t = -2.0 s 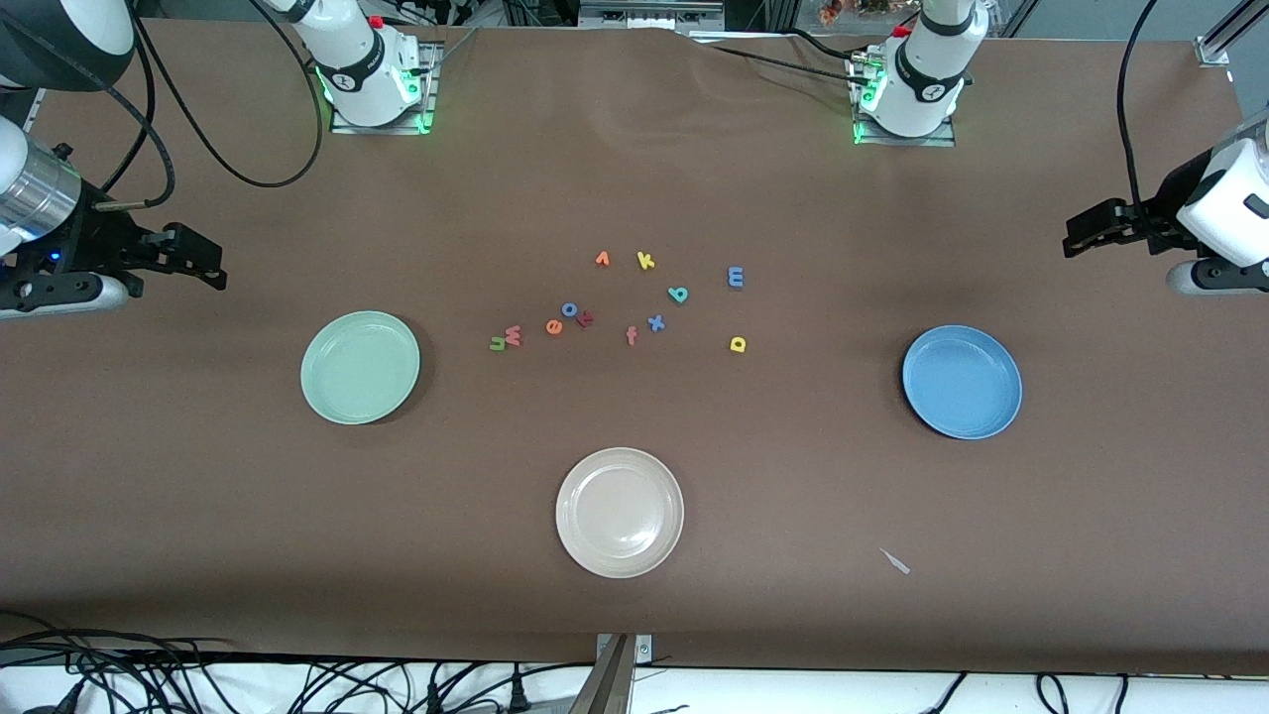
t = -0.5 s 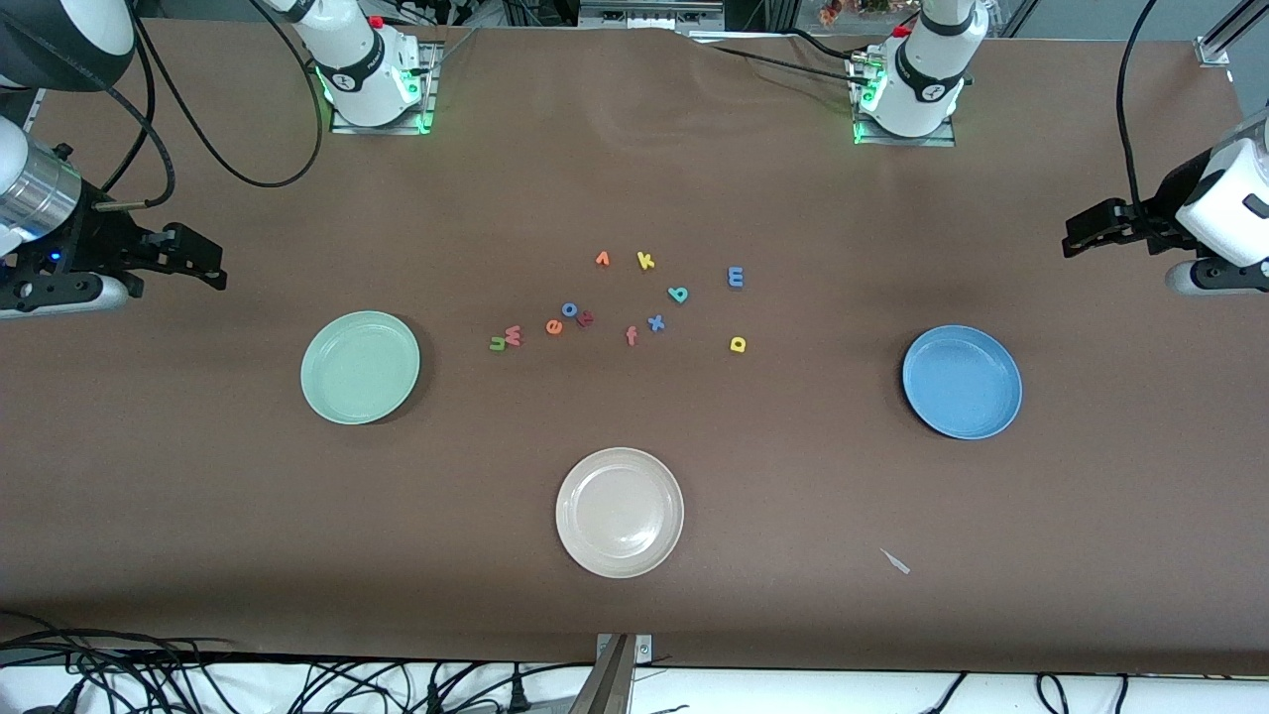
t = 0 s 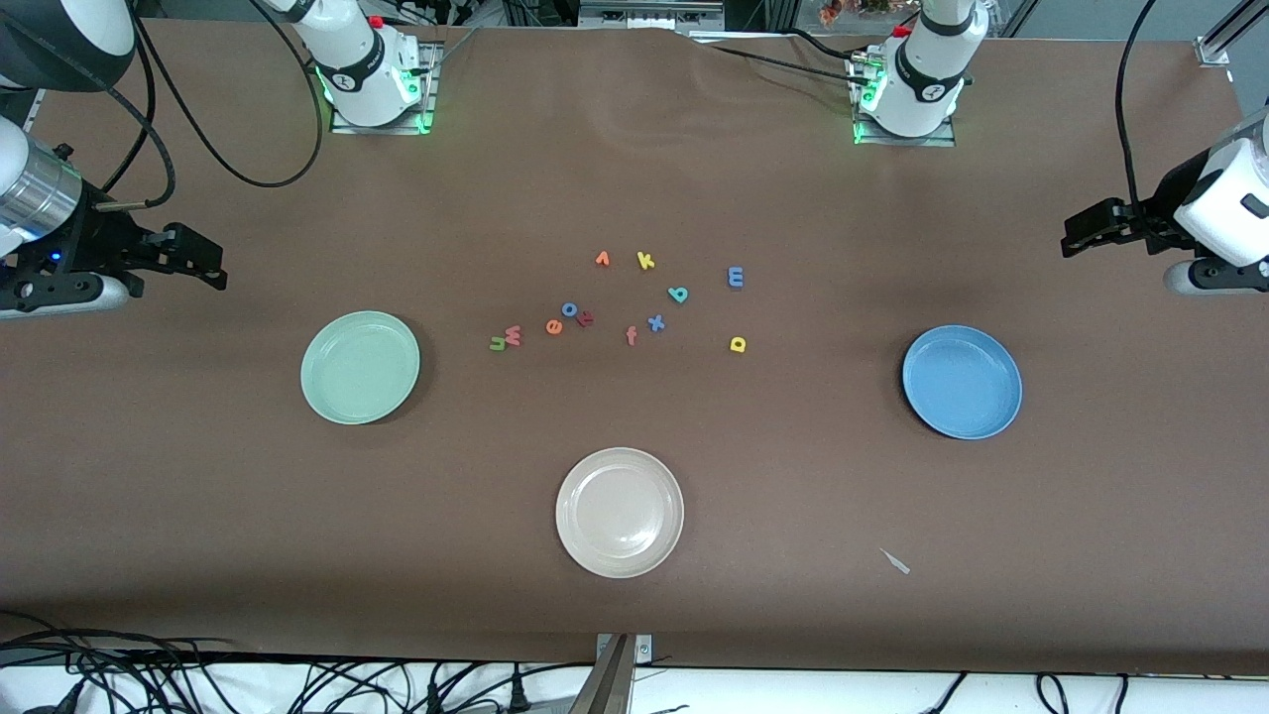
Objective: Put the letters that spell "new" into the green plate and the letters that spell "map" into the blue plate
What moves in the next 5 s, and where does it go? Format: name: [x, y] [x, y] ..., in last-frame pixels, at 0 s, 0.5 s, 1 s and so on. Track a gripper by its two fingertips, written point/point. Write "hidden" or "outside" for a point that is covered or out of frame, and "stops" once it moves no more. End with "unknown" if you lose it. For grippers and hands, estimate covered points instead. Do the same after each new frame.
robot's left gripper: [1062, 249]/[1142, 244] [1052, 249]/[1132, 245] [1036, 249]/[1116, 248] [1044, 250]/[1124, 247] [1054, 250]/[1134, 246] [1058, 246]/[1138, 243] [1058, 246]/[1138, 243] [1057, 246]/[1138, 243] [971, 258]/[1045, 264] [807, 290]/[869, 304] [747, 304]/[800, 317]
robot's right gripper: [147, 290]/[221, 283] [147, 290]/[222, 283] [147, 290]/[222, 283] [155, 292]/[229, 286] [155, 287]/[229, 280] [154, 280]/[227, 273] [154, 280]/[228, 274] [156, 282]/[229, 276] [141, 272]/[217, 266] [178, 292]/[247, 287] [290, 325]/[352, 331]

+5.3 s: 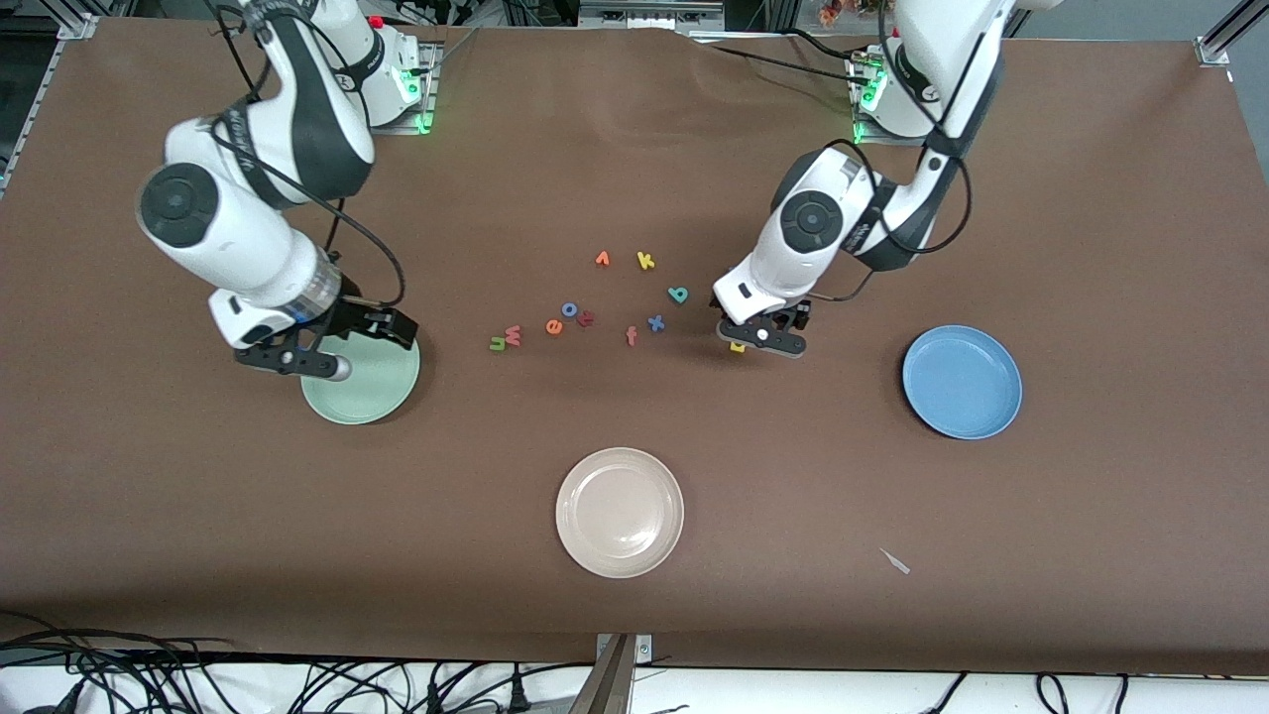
yellow letter a: [738, 345] [738, 345] hidden hidden hidden hidden hidden hidden [926, 359] stops
robot's left gripper: [730, 305]/[780, 316] [721, 314]/[766, 323] [723, 323]/[760, 330] [733, 329]/[750, 332] [769, 334]/[784, 337] [886, 337]/[901, 344] [953, 337]/[967, 346] [925, 332]/[967, 357] [821, 300]/[872, 312] [736, 256]/[786, 259] [727, 258]/[773, 258]
robot's right gripper: [351, 334]/[408, 344] [425, 330]/[476, 345] [451, 335]/[497, 357] [465, 335]/[508, 360] [470, 337]/[510, 362] [476, 338]/[511, 360] [480, 340]/[511, 359] [487, 344]/[507, 356] [491, 346]/[503, 353] [482, 346]/[494, 353] [382, 352]/[398, 356]

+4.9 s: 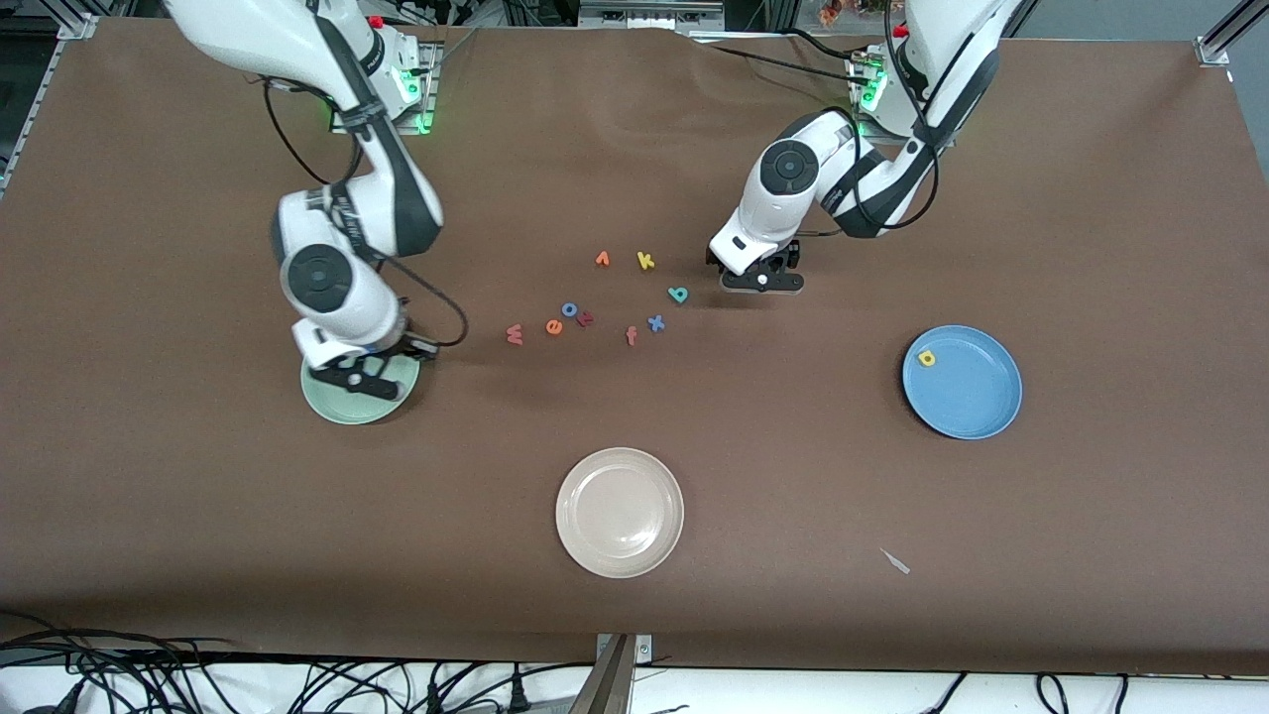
robot's left gripper: [727, 256]/[775, 256] [725, 261]/[765, 260] [734, 262]/[749, 262] [766, 276]/[781, 276] [880, 315]/[896, 319] [964, 339]/[978, 347] [921, 347]/[967, 362] [807, 325]/[860, 319] [710, 294]/[753, 268] [684, 287]/[720, 254] [670, 290]/[704, 259]
robot's right gripper: [403, 351]/[418, 355] [343, 349]/[359, 352] [339, 342]/[376, 348] [414, 323]/[461, 327] [470, 312]/[522, 309] [486, 324]/[536, 315] [490, 328]/[535, 320] [492, 334]/[532, 327] [497, 337]/[528, 332] [507, 339]/[524, 336] [488, 346]/[504, 343]

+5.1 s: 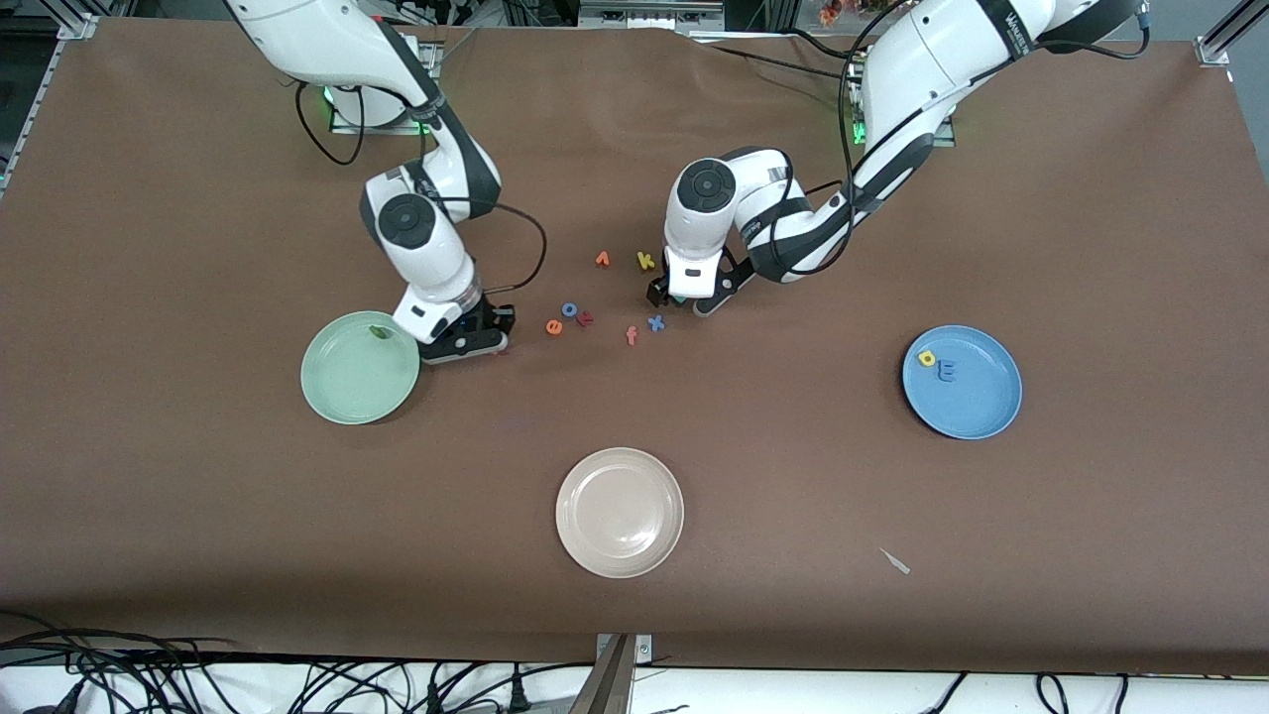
pink letter w: [494, 345] hidden hidden hidden [365, 359] stops
robot's left gripper: [670, 290]/[703, 258] [673, 289]/[701, 263] [674, 287]/[689, 274] [683, 288]/[694, 279] [767, 311]/[782, 304] [895, 332]/[912, 333] [964, 343]/[982, 351] [975, 350]/[1026, 372] [981, 357]/[1039, 368] [1063, 331]/[1130, 325] [1072, 276]/[1152, 274]
robot's right gripper: [479, 348]/[495, 345] [371, 361]/[388, 355] [340, 358]/[370, 349] [374, 346]/[422, 341] [464, 319]/[508, 331] [525, 302]/[564, 318] [526, 307]/[564, 322] [530, 315]/[568, 330] [531, 318]/[566, 332] [538, 323]/[567, 334] [541, 327]/[563, 335]

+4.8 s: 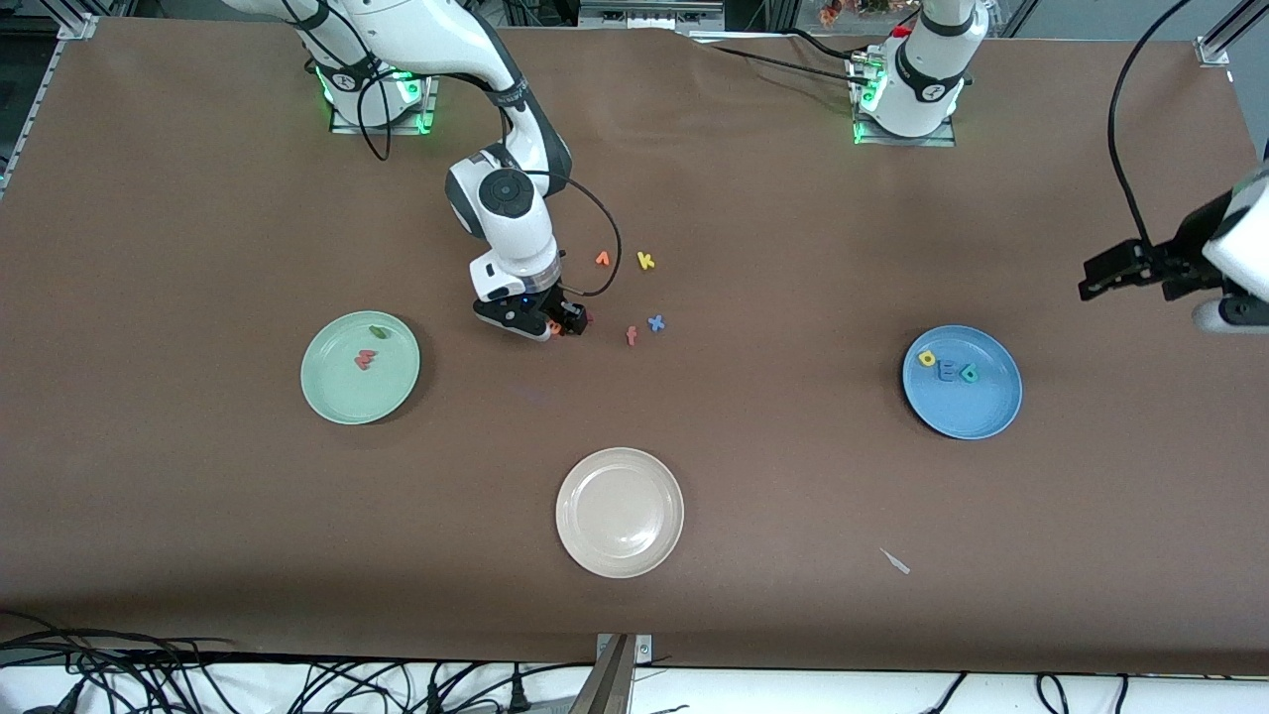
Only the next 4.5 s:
orange letter e: [553, 325] [553, 325] [553, 325] hidden [453, 351] [359, 361] [331, 379] stops
robot's left gripper: [1079, 294]/[1157, 291] [1074, 261]/[1154, 259] [1073, 254]/[1153, 252] [1073, 252]/[1152, 250] [1065, 252]/[1144, 250] stops
robot's right gripper: [540, 325]/[565, 335] [542, 328]/[562, 335] [544, 329]/[560, 335] [508, 337]/[522, 342] [446, 344]/[463, 347] [354, 358]/[371, 357] [314, 342]/[356, 340] [286, 333]/[348, 330] [251, 317]/[323, 311] [242, 317]/[316, 310]

